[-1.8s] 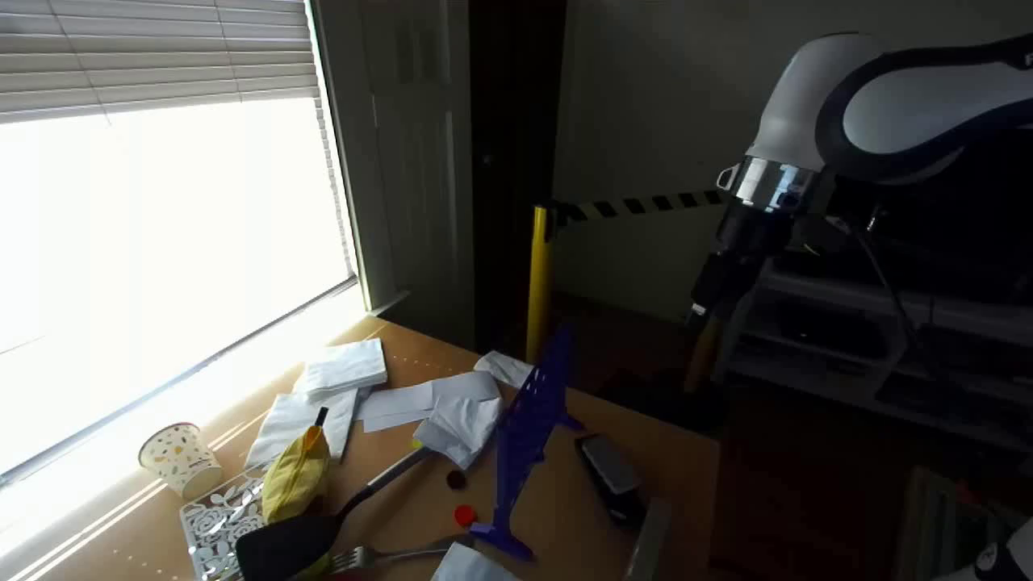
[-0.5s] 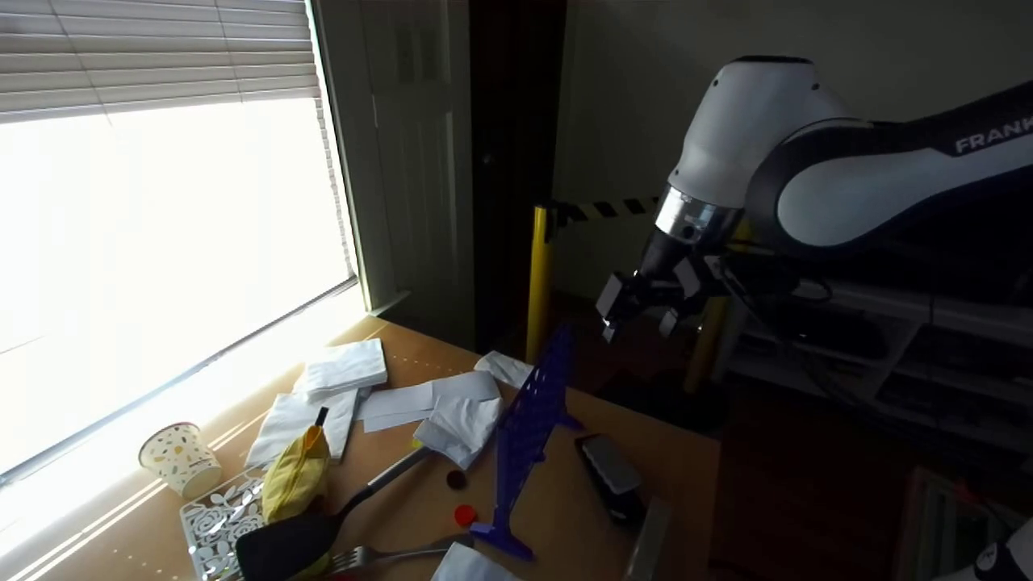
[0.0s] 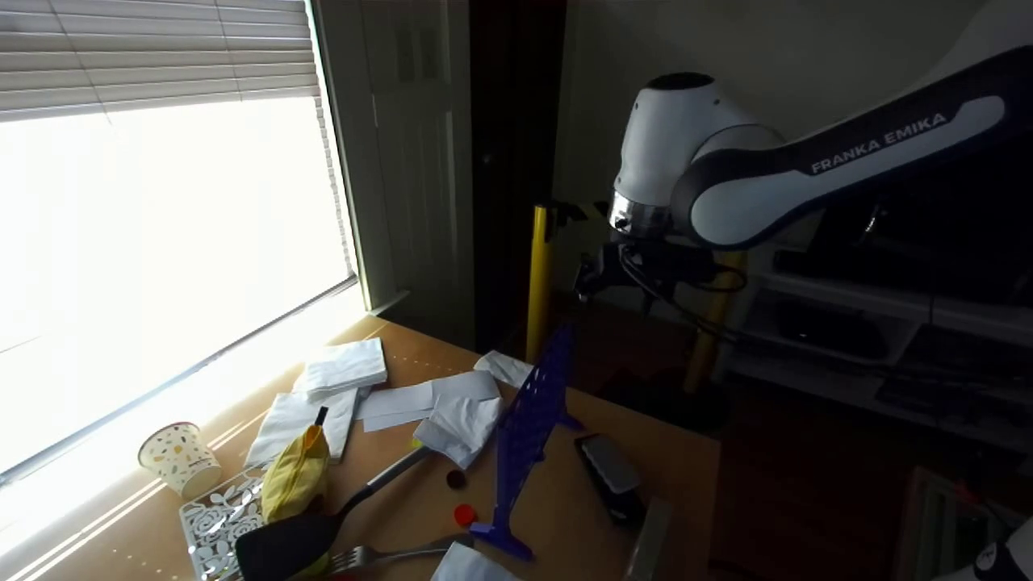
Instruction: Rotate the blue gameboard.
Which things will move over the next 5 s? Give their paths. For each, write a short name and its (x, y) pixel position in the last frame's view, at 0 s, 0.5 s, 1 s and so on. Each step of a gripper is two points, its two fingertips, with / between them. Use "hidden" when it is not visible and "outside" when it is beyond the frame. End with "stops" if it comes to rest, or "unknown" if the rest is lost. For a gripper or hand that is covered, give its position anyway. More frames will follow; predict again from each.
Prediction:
blue gameboard: (529, 432) (529, 432) (529, 432) (529, 432) (529, 432) (529, 432) (529, 432) (526, 432) (533, 413) (559, 372) (598, 337)
gripper: (641, 312)/(588, 309) (627, 322)/(575, 313) (606, 337)/(559, 322) (577, 340)/(533, 317) (578, 348)/(529, 328) (574, 360)/(523, 342) (569, 370)/(530, 358) (547, 367)/(536, 363) (544, 364)/(534, 360) (568, 291)/(556, 290) (593, 252)/(582, 254)

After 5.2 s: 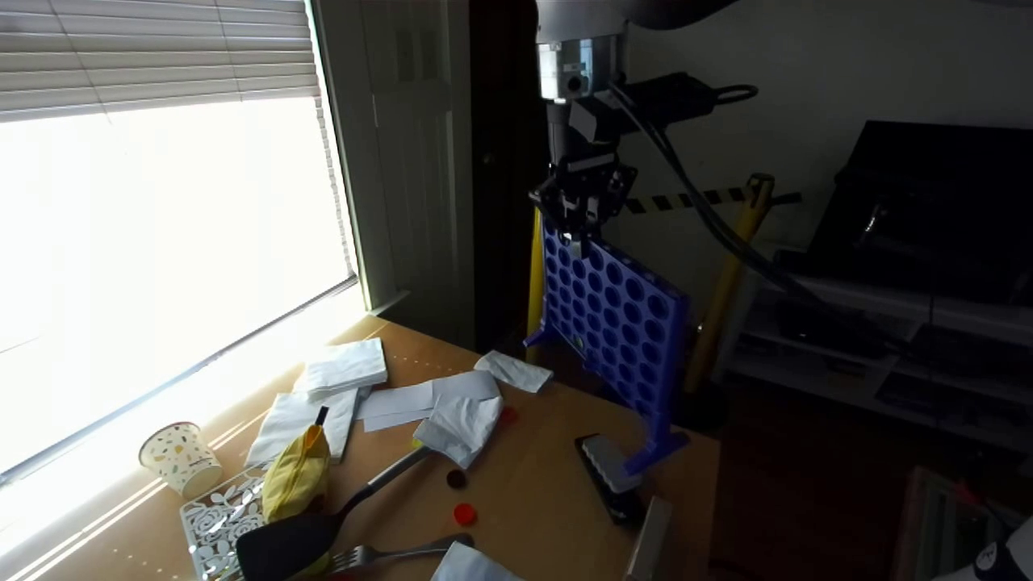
blue gameboard: (607, 331) (605, 331) (581, 300) (559, 304) (549, 311) (522, 308) (494, 311) (476, 354) (494, 383) (506, 394) (522, 416)
gripper: (592, 250)/(581, 253) (591, 251)/(580, 254) (567, 237)/(559, 243) (543, 246)/(540, 252) (531, 261)/(531, 267) (522, 251)/(524, 258) (489, 264)/(495, 271) (469, 305)/(478, 312) (498, 319)/(509, 324) (510, 340)/(521, 344) (532, 360)/(542, 365)

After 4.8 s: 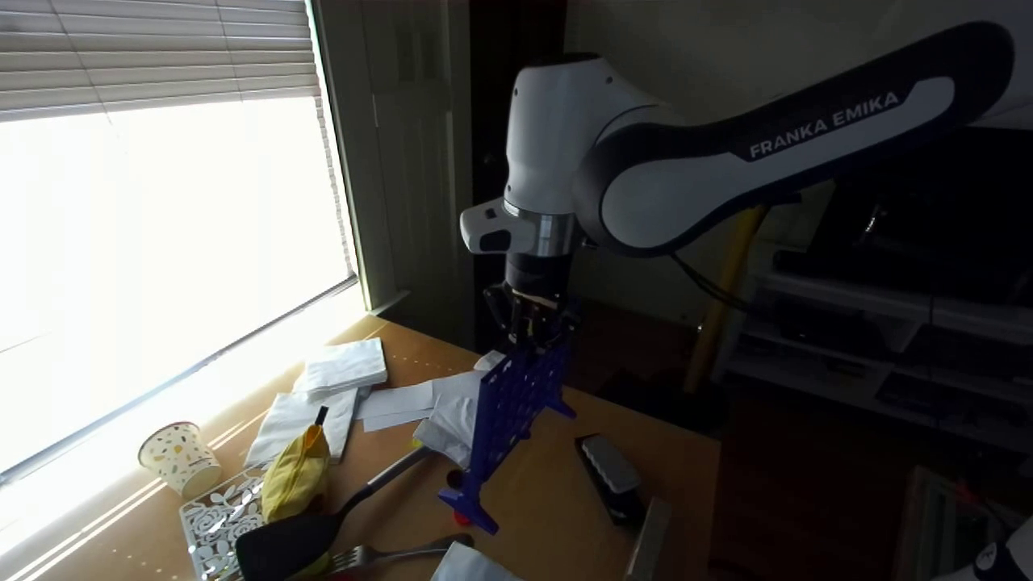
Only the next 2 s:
blue gameboard: (515, 410) (533, 425) (535, 432) (535, 439) (536, 445)
gripper: (522, 354)/(532, 358) (543, 368)/(553, 372) (537, 377)/(548, 382) (541, 383)/(552, 387) (537, 383)/(556, 390)

